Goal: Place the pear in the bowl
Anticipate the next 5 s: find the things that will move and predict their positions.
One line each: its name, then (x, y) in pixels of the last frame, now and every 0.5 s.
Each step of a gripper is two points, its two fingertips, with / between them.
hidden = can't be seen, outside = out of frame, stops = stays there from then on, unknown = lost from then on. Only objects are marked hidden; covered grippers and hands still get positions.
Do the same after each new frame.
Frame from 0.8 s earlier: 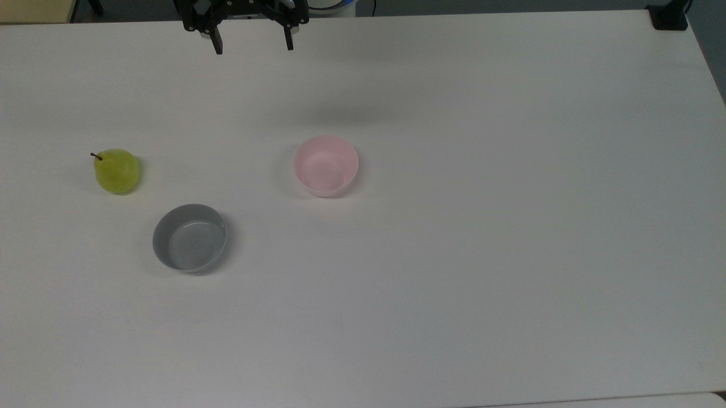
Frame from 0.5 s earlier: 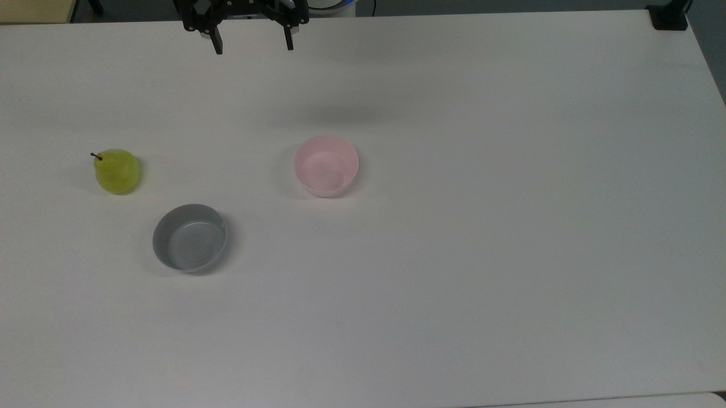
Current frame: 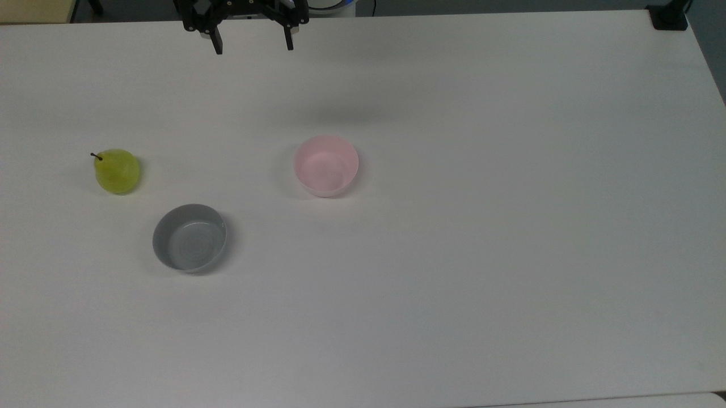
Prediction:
green pear: (117, 171) (117, 171) (117, 171) (117, 171) (117, 171) (116, 172) (109, 173) (107, 150) (137, 84) (198, 47) (259, 77)
gripper: (222, 47)/(287, 43) (204, 47)/(269, 36) (126, 38)/(188, 19) (54, 79)/(118, 67) (66, 134)/(123, 125) (79, 166)/(132, 160) (90, 170)/(125, 166) (85, 149)/(122, 144) (105, 77)/(144, 71) (170, 28)/(212, 22) (249, 53)/(290, 45)

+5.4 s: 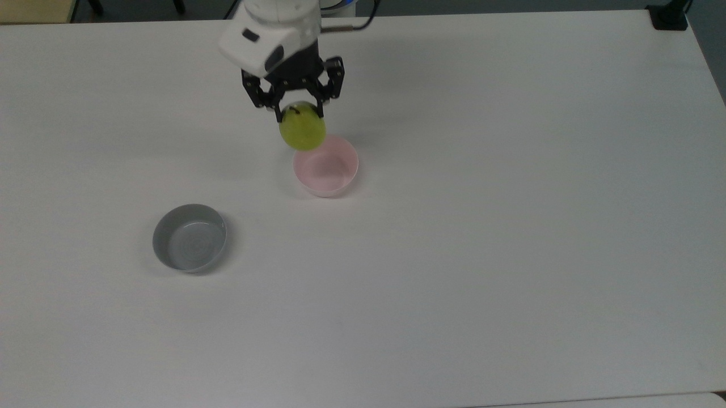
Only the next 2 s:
green pear: (302, 126) (317, 156) (324, 165) stops
gripper: (282, 115)/(319, 110) (304, 154)/(337, 149) (308, 159)/(343, 153) (294, 146)/(345, 139) (254, 86)/(312, 82)

